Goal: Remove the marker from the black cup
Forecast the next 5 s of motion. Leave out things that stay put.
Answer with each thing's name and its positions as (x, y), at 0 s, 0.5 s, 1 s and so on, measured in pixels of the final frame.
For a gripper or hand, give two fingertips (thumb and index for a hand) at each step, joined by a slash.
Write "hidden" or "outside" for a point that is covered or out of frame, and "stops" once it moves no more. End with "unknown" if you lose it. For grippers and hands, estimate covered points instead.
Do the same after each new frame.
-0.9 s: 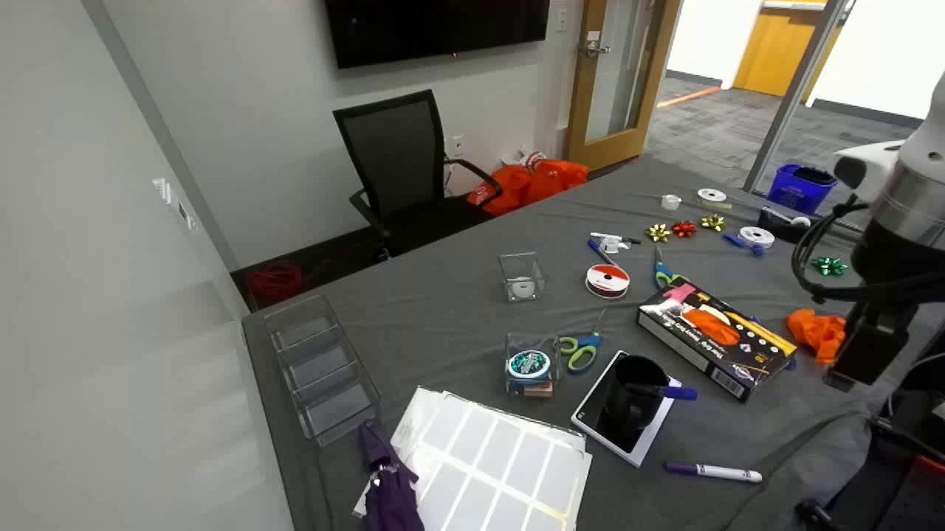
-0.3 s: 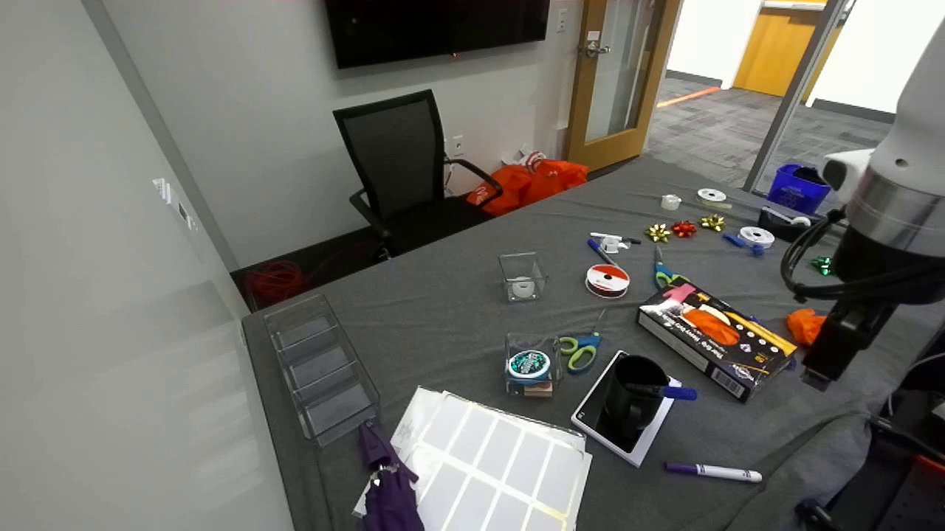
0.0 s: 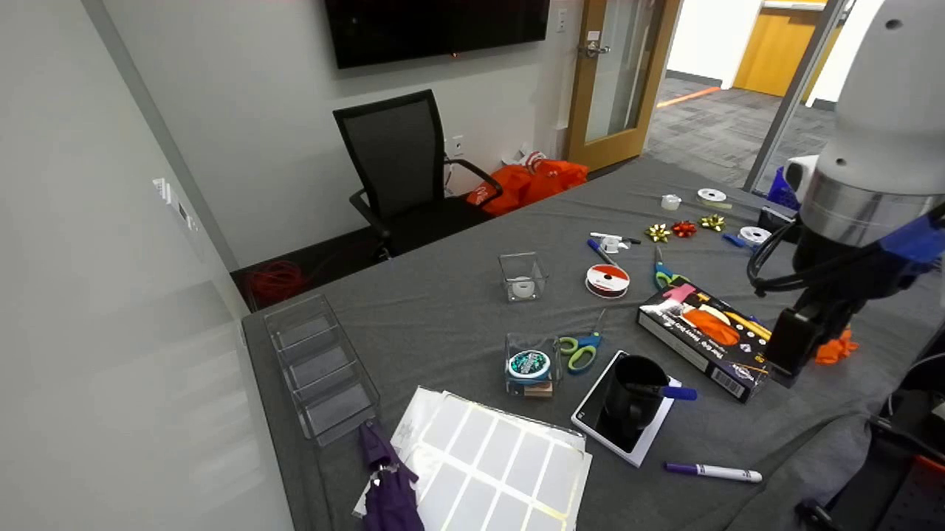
gray marker with blue cap: (660, 391) (660, 391) (660, 391) (660, 391) (660, 391) (660, 391) (661, 391) (678, 378) (696, 362) (698, 296) (679, 235)
human hand: outside (884, 202)/(871, 217) outside outside outside outside (918, 217)/(904, 226) (923, 192)/(910, 202) (929, 163)/(917, 175) outside (864, 176)/(850, 186)
gripper: (822, 331)/(782, 374) (775, 345)/(734, 384) (720, 348)/(677, 379) (696, 355)/(655, 386) (694, 371)/(653, 404) (688, 390)/(666, 409) (681, 398)/(673, 405) (703, 400)/(695, 408) (743, 383)/(735, 391) (740, 304)/(732, 309) (706, 238)/(697, 240)

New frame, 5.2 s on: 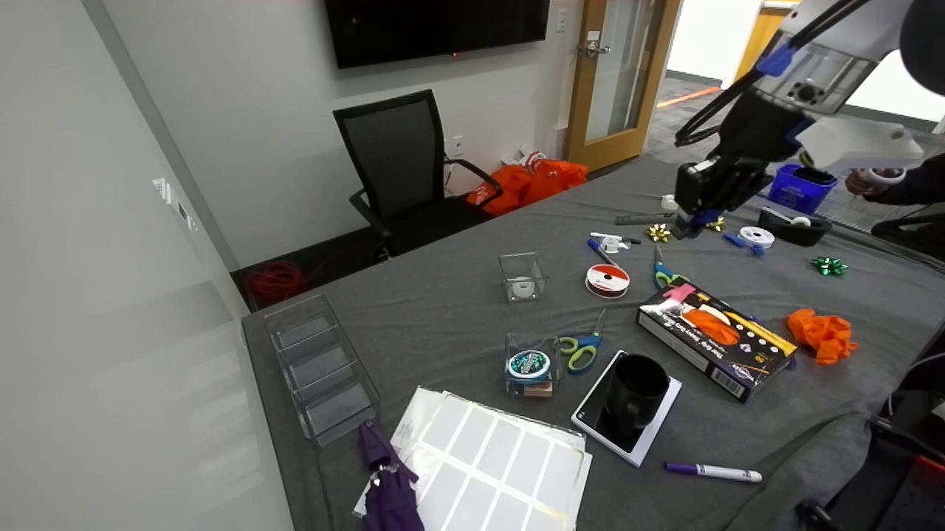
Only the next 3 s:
gray marker with blue cap: (667, 218) (616, 225) (590, 227) (580, 230) (576, 233) (573, 280) (571, 289)
human hand: (864, 176)/(850, 186) (835, 193)/(822, 204) (830, 207)/(818, 215) outside outside outside (837, 205)/(824, 214)
gripper: (687, 230)/(677, 231) (623, 238)/(613, 238) (599, 237)/(589, 237) (592, 243)/(583, 242) (586, 245)/(577, 245) (587, 245)/(568, 245) (594, 243)/(555, 243)

